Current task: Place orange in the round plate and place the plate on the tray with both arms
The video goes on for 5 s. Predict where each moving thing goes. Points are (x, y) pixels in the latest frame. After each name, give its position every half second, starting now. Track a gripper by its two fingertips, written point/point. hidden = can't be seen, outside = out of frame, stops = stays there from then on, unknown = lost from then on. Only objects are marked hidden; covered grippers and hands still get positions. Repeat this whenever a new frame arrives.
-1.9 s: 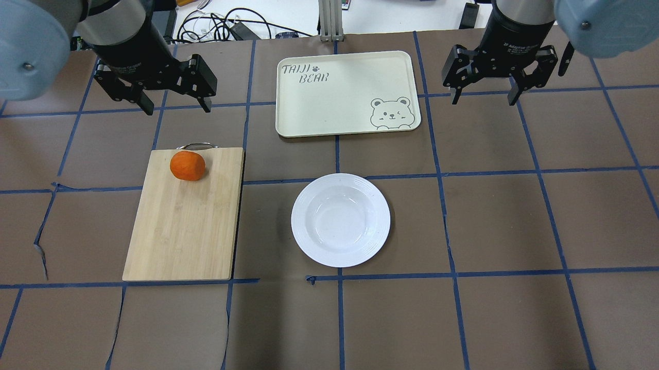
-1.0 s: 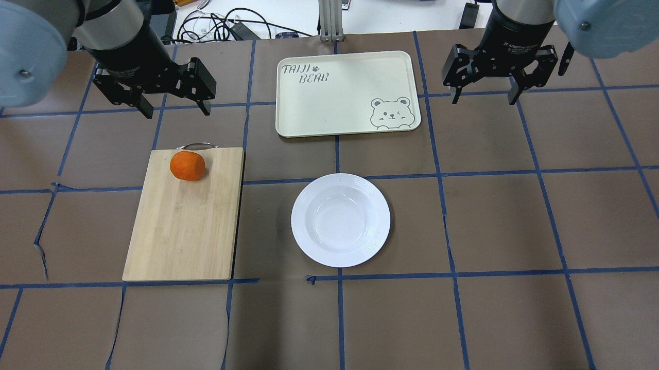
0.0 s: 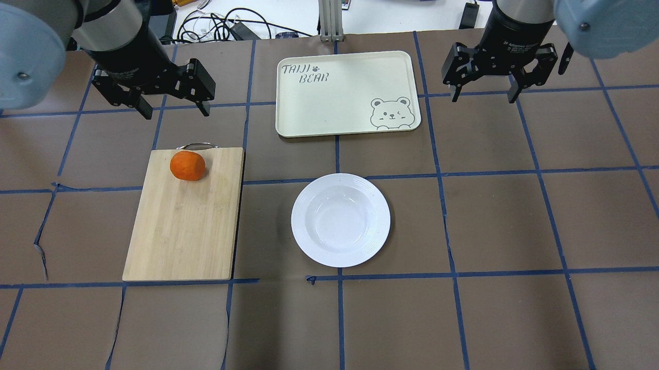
orange: (187, 165) (187, 165) (187, 165) (187, 165) (187, 165) (185, 165) (182, 167) (184, 161) (218, 170) (275, 195) (328, 218)
robot's left gripper: (151, 117)/(204, 113) (151, 117)/(204, 113) (149, 118)/(202, 113) (148, 135)/(194, 132) (165, 153)/(203, 154) (170, 167)/(205, 169) (168, 169)/(200, 173) (166, 169)/(194, 171) (204, 161)/(232, 160) (288, 196)/(317, 196) (318, 224)/(348, 221)
robot's right gripper: (456, 98)/(508, 100) (455, 97)/(507, 99) (453, 93)/(504, 95) (451, 95)/(502, 97) (450, 96)/(501, 98) (450, 97)/(500, 99) (449, 100)/(499, 102) (453, 104)/(503, 105) (452, 107)/(502, 108) stops

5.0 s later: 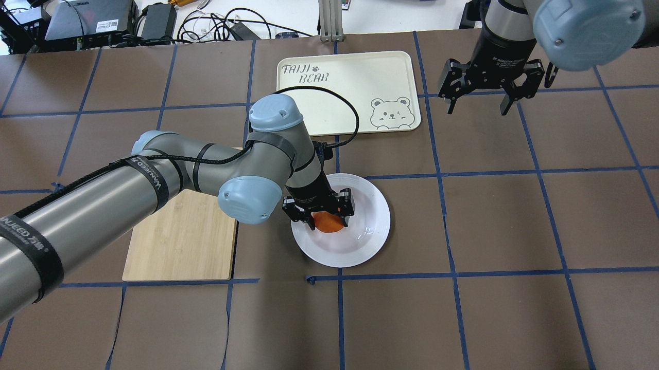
robot's left gripper: (318, 224)/(347, 220) (307, 202)/(345, 196) (237, 142)/(281, 134) (174, 110)/(225, 107) (168, 111)/(223, 110) (164, 118)/(219, 117) stops
robot's right gripper: (451, 110)/(500, 112) (451, 111)/(500, 112) (451, 112)/(499, 114) (458, 106)/(506, 109) (459, 84)/(507, 85) (457, 84)/(504, 80) (433, 133)/(474, 134) (395, 153)/(430, 159) (374, 173)/(405, 181) (360, 193)/(389, 199) (358, 205)/(385, 210)

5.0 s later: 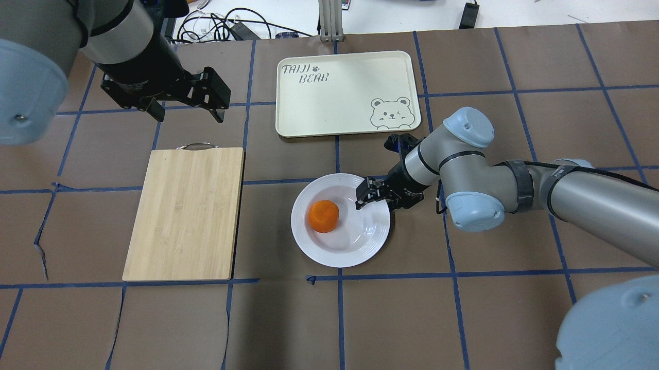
orange: (323, 216) (324, 213) (323, 187) (326, 148) (328, 110) (330, 87) stops
white round plate: (341, 220) (342, 217) (341, 194) (343, 156) (345, 118) (345, 94) stops
robot's right gripper: (358, 204)/(385, 210) (366, 208)/(373, 209) (369, 190)/(371, 190) (372, 165)/(374, 166) (372, 121)/(374, 122) (372, 91)/(374, 92) (369, 90)/(371, 91) (366, 86)/(379, 92) (382, 65)/(412, 75) (422, 70)/(464, 77) (452, 86)/(503, 91)

